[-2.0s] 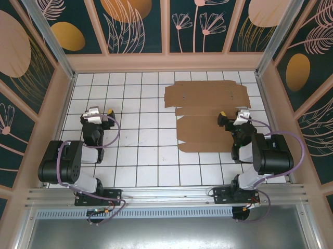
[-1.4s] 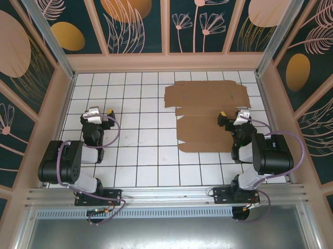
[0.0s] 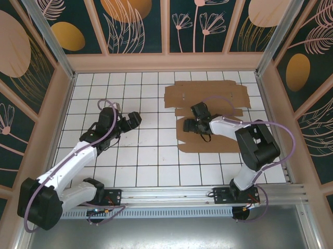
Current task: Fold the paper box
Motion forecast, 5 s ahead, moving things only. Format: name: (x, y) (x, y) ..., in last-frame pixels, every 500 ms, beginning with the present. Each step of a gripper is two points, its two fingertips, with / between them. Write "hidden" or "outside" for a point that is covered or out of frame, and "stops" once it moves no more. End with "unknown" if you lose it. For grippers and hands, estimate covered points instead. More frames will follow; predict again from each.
brown cardboard box blank: (208, 115) (193, 120) (176, 130) (176, 130) (176, 129) (177, 129) (179, 128) (181, 127) (181, 127) (182, 125) (183, 123)
robot's left gripper: (123, 123)/(138, 116) (121, 123)/(136, 117) (136, 134)/(145, 130) (137, 141)/(145, 136) (138, 141)/(145, 137) (138, 141)/(145, 137) (138, 140)/(145, 136) (133, 131)/(142, 126) (149, 142)/(157, 140) (152, 139)/(159, 137) (152, 139)/(159, 137)
robot's right gripper: (187, 127)/(201, 129) (162, 135)/(176, 134) (193, 110)/(202, 119) (208, 121)/(212, 134) (213, 116)/(213, 127) (218, 117)/(217, 124) (222, 120)/(222, 122) (225, 109)/(225, 114) (220, 118)/(219, 127) (219, 112)/(218, 120) (224, 107)/(222, 115)

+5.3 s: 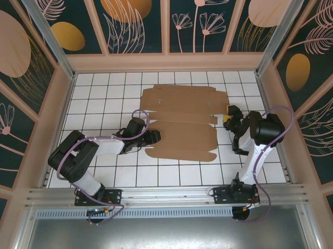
brown cardboard box blank: (184, 122) (183, 122) (183, 121) (188, 114) (212, 80) (224, 70) (199, 123) (198, 126) (191, 126) (174, 127) (169, 128)
robot's left gripper: (152, 138)/(159, 136) (153, 138)/(159, 136) (153, 137)/(159, 136) (147, 139)/(157, 136) (120, 109)/(137, 105) (106, 108)/(124, 103) (99, 106)/(117, 100) (129, 121)/(142, 119) (143, 126)/(150, 124) (147, 126)/(147, 126) (144, 129)/(144, 129)
robot's right gripper: (228, 106)/(225, 113) (228, 101)/(227, 105) (225, 104)/(225, 107) (225, 103)/(225, 104) (255, 36)/(256, 36) (175, 62)/(177, 61) (136, 125)/(148, 115) (186, 112)/(186, 112) (183, 132)/(183, 132) (154, 122)/(157, 124) (179, 118)/(183, 119)

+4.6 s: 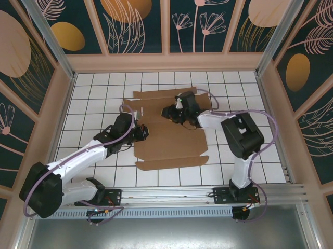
robot's left gripper: (147, 130)/(147, 130) (146, 123)/(146, 123) (161, 118)/(161, 118) (168, 105)/(168, 105) (167, 108)/(167, 108) stops
robot's right gripper: (161, 115)/(165, 117) (183, 126)/(186, 126) (182, 135)/(184, 135) (193, 96)/(202, 99) (198, 96)/(209, 100) (193, 94)/(203, 99) (190, 93)/(197, 96) (179, 88)/(187, 92) (182, 92)/(191, 95) (194, 115)/(204, 119) (190, 126)/(199, 130)

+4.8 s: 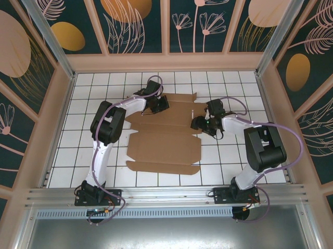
brown cardboard box blank: (166, 133) (165, 133) (166, 133) (168, 133) (171, 135) (174, 134) (178, 133) stops
robot's left gripper: (167, 108)/(167, 108) (167, 108)/(167, 107) (166, 107)/(166, 107) (168, 109)/(168, 109) (169, 110)/(169, 110) (165, 109)/(165, 109) (148, 84)/(153, 81) (141, 85)/(148, 81) (136, 90)/(146, 85) (142, 96)/(150, 92) (147, 96)/(155, 92)
robot's right gripper: (193, 127)/(203, 131) (182, 124)/(191, 127) (179, 127)/(188, 130) (182, 109)/(189, 111) (176, 117)/(176, 117) (183, 115)/(183, 115) (178, 108)/(189, 108) (173, 116)/(187, 114) (172, 117)/(185, 114) stops

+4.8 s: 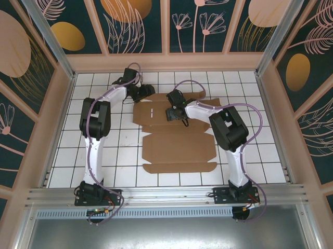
robot's left gripper: (145, 97)/(153, 93) (151, 97)/(158, 91) (158, 99)/(165, 94) (143, 97)/(150, 92) (139, 131)/(148, 125) (145, 129)/(154, 123) (153, 127)/(162, 122) (154, 127)/(162, 122) (127, 106)/(136, 102) (131, 111)/(138, 108) (138, 110)/(144, 106)

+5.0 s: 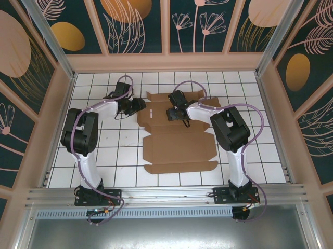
brown cardboard box blank: (179, 132) (178, 131) (178, 133) (177, 136) (177, 136) (175, 134) (174, 134) (173, 133) (171, 132) (168, 131) (167, 131)
robot's left gripper: (138, 110)/(144, 106) (145, 112)/(151, 109) (145, 91)/(151, 88) (169, 112)/(173, 110) (168, 117)/(171, 115) (167, 115)/(171, 114) (167, 115)/(171, 114) (165, 114)/(169, 112) (165, 113)/(169, 112) (163, 112)/(167, 111) (163, 112)/(166, 111)
robot's right gripper: (171, 116)/(182, 114) (171, 116)/(181, 114) (170, 116)/(180, 115) (196, 102)/(207, 106) (210, 112)/(223, 116) (208, 110)/(215, 112) (197, 112)/(205, 114) (202, 103)/(213, 107) (199, 105)/(209, 110) (193, 104)/(202, 110) (186, 102)/(193, 108)

